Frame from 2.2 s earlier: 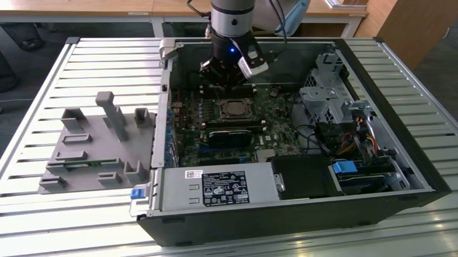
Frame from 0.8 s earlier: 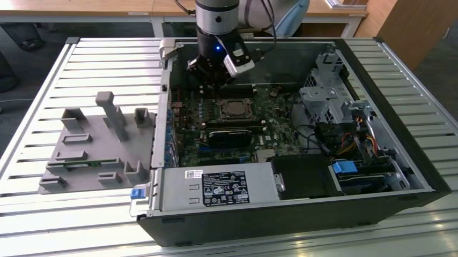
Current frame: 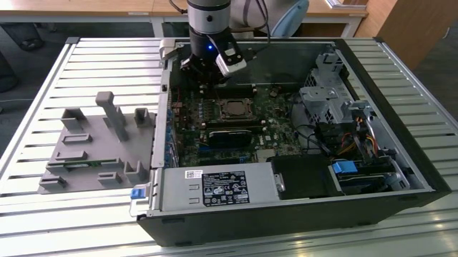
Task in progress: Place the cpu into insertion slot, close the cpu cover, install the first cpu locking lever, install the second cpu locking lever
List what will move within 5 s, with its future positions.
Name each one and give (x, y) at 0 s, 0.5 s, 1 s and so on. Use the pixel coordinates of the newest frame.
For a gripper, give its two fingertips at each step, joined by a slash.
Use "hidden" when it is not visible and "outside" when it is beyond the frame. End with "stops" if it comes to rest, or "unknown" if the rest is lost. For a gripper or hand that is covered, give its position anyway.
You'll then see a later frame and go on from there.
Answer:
metal cpu locking lever: (215, 91) (215, 91) (215, 91) (215, 91) (215, 91) (215, 91) (218, 91) (220, 90) (223, 90) (226, 91) (229, 93)
gripper: (213, 107)/(212, 107) (210, 105)/(210, 105) (209, 103)/(209, 103) (208, 101)/(208, 101) (208, 100)/(208, 100) (209, 100)/(209, 100) (212, 99)/(212, 99) (217, 99)/(216, 99) (222, 99)/(221, 99) stops

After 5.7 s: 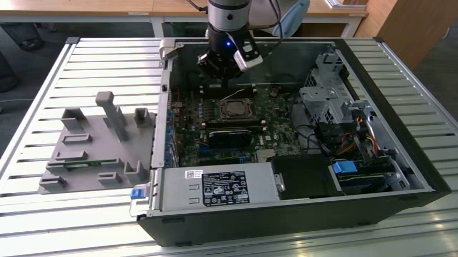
gripper: (226, 99)/(225, 99) (228, 99)/(228, 99) (230, 99)/(229, 99) (230, 100)/(230, 100) (231, 100)/(231, 100) (233, 100)/(233, 100) (234, 101)/(234, 101) stops

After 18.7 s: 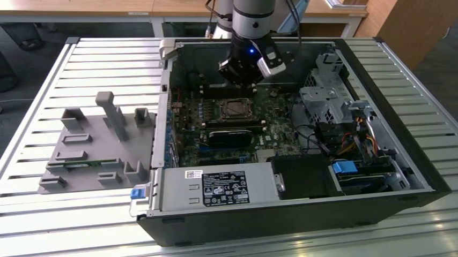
gripper: (244, 105)/(244, 105) (245, 100)/(244, 100) (245, 101)/(245, 101) (246, 104)/(246, 104) (247, 109)/(247, 109) (248, 112)/(248, 112) (247, 113)/(247, 113) (247, 115)/(247, 115) (248, 117)/(248, 117) (248, 120)/(248, 120) (247, 121)/(247, 121)

